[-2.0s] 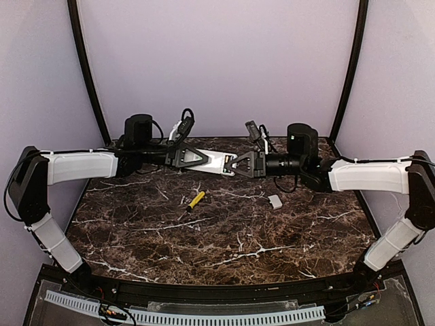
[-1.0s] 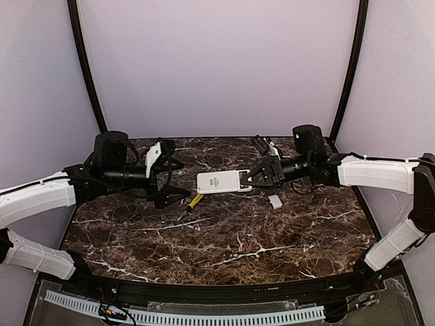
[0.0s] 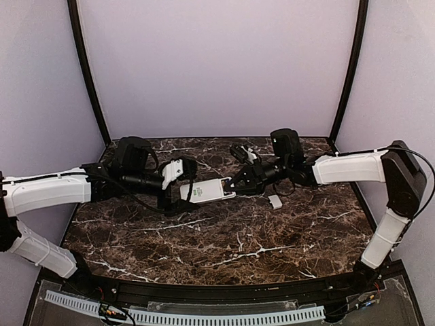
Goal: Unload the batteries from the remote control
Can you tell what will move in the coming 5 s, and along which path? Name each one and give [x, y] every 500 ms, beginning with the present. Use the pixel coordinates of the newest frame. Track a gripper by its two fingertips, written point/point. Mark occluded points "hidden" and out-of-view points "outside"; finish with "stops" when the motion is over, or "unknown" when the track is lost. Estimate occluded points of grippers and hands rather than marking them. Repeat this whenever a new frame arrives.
white remote control: [208, 191] [203, 194] [211, 215] [215, 221] [219, 224] stops
yellow-handled screwdriver: hidden hidden [192, 204] [192, 204] [192, 204] [192, 204] [192, 204] [192, 204] [195, 206] [205, 199] [214, 200]
purple battery: [228, 187] [224, 189] [228, 210] [232, 217] [236, 222] stops
robot's left gripper: [196, 178]/[199, 207] [196, 180]/[199, 208] [193, 181]/[198, 208] [193, 187]/[198, 211] [191, 191]/[197, 213] [188, 200]/[194, 215] [182, 206]/[188, 217] [183, 210]/[186, 216] [185, 212]/[185, 212] [192, 207]/[193, 207] [203, 208]/[203, 209]
robot's right gripper: [225, 190]/[225, 191] [220, 192]/[220, 194] [223, 212]/[225, 213] [227, 217]/[234, 219] [232, 218]/[245, 221] [241, 210]/[255, 212] [243, 210]/[258, 211] [244, 211]/[257, 212] [244, 211]/[258, 212] [244, 195]/[256, 192] [244, 189]/[246, 181]

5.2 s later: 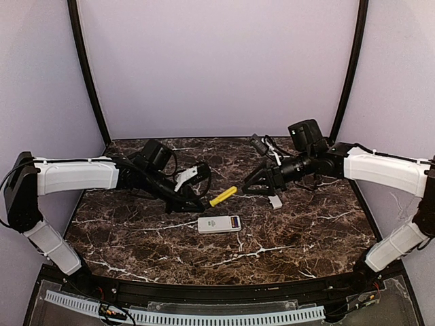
yellow-handled screwdriver: [217, 200] [218, 202] [220, 202] [220, 202] [220, 202] [220, 201] [219, 200] [221, 201] [227, 201] [238, 201] [249, 195]
robot's left gripper: [203, 210]/[203, 210] [204, 213]/[204, 213] [205, 211]/[205, 212] [205, 211]/[205, 211] [205, 209]/[205, 210] [205, 209]/[205, 210] [205, 209]/[205, 209] [205, 208]/[205, 210] [201, 196]/[204, 212] [191, 181]/[201, 207] [195, 175]/[205, 193]
robot's right gripper: [243, 190]/[246, 182] [238, 195]/[240, 188] [225, 199]/[227, 193] [221, 204]/[223, 200] [221, 203]/[222, 200] [221, 203]/[222, 200] [220, 202]/[222, 199] [221, 202]/[222, 200] [227, 202]/[229, 200] [238, 203]/[239, 200] [254, 195]/[257, 192]

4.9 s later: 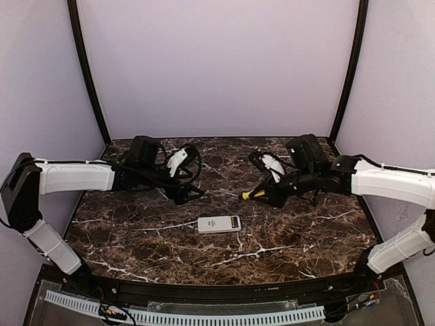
white remote control: [219, 224] [219, 224] [219, 224] [219, 224] [219, 224] [219, 224] [220, 224] [220, 223] [213, 214] [200, 191] [190, 187]
yellow-handled screwdriver: [247, 196] [257, 191] [261, 191] [262, 188] [260, 189] [260, 190] [261, 191] [262, 191] [261, 188] [258, 178] [252, 171]
purple battery: [236, 222] [236, 222] [236, 222] [236, 222] [236, 222] [236, 222] [236, 222] [236, 221] [229, 211] [216, 187] [206, 183]
robot's left gripper: [193, 176]/[203, 194] [197, 188]/[207, 210] [194, 173]/[208, 190] [205, 187]/[211, 208] [213, 209]/[215, 229] [212, 212]/[214, 232] [216, 215]/[217, 232] [217, 217]/[218, 230] [210, 207]/[212, 222] [192, 183]/[196, 200] [182, 180]/[187, 198]
robot's right gripper: [250, 197]/[253, 194] [259, 192]/[262, 189] [263, 192]/[266, 189] [264, 189]/[266, 187] [262, 190]/[265, 188] [263, 192]/[265, 189] [263, 192]/[266, 189] [264, 193]/[266, 190] [264, 192]/[266, 189] [260, 179]/[263, 176] [254, 170]/[257, 167]

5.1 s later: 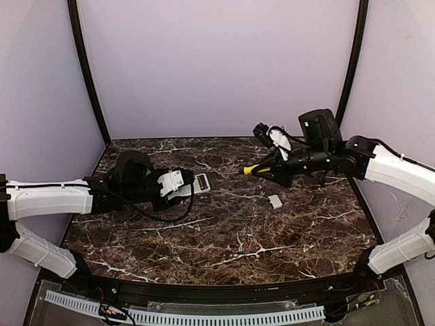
white remote control: [188, 187] [190, 192] [192, 201] [191, 205] [190, 206] stops
yellow-handled screwdriver: [251, 170] [242, 171] [236, 180] [232, 185] [229, 189] stops
purple battery: [204, 182] [206, 189] [210, 198] [208, 204] stops
robot's left gripper: [181, 180]/[187, 197] [183, 182]/[187, 201] [187, 192]/[189, 211] [187, 197]/[187, 216] stops
robot's right gripper: [252, 173]/[254, 169] [244, 176]/[246, 171] [238, 185]/[239, 179] [234, 189]/[235, 183] [231, 194]/[231, 188] stops

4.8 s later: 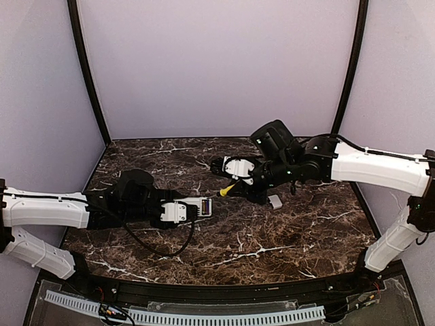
white remote control: [189, 208] [189, 208] [189, 208] [188, 210] [185, 213] [183, 215] [182, 216] [181, 218] [180, 220] stops
yellow-handled screwdriver: [226, 190] [226, 191] [226, 191] [225, 194] [223, 198] [221, 201] [220, 202] [218, 204] [216, 206] [216, 209] [216, 210]
purple battery: [207, 207] [207, 207] [207, 208] [206, 210] [204, 213] [202, 216] [200, 217] [199, 220] [198, 222] [198, 225] [198, 226]
robot's left gripper: [186, 198]/[186, 217] [186, 198]/[186, 217] [186, 198]/[186, 217] [185, 201]/[185, 219] [184, 204]/[183, 222] [182, 206]/[181, 224] [182, 206]/[180, 225] [181, 209]/[178, 227] [180, 211]/[178, 229] stops
robot's right gripper: [228, 194]/[229, 189] [228, 195]/[229, 190] [228, 196]/[229, 190] [228, 198]/[229, 193] [226, 202]/[227, 197] [224, 205]/[224, 200] [222, 206]/[223, 201] [219, 209]/[219, 204] [218, 211]/[219, 206] stops

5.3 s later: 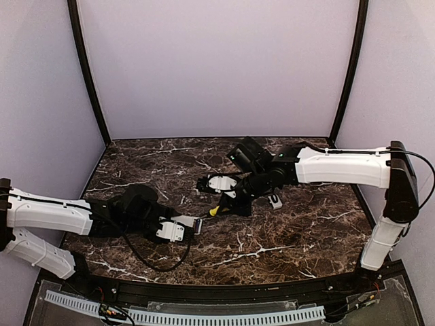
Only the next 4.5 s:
white remote control: [180, 223] [177, 220] [184, 211] [184, 209] [186, 208] [188, 205] [189, 201] [191, 197] stops
yellow-handled screwdriver: [216, 211] [215, 216] [221, 225] [226, 226] [233, 221] [239, 208] [242, 195] [241, 188] stops
purple battery: [198, 226] [197, 228] [212, 241] [220, 250] [228, 257] [235, 261] stops
robot's left gripper: [179, 213]/[176, 231] [178, 212]/[175, 229] [182, 202]/[181, 220] [182, 200]/[181, 218] [184, 199]/[183, 217] [184, 195]/[185, 214] [184, 190]/[187, 209] [185, 187]/[188, 207] stops
robot's right gripper: [218, 215]/[219, 210] [218, 219]/[218, 214] [223, 228]/[223, 224] [227, 230]/[227, 225] [236, 222]/[237, 218] [239, 210]/[240, 206] [245, 194]/[248, 190] [243, 191]/[245, 187] stops

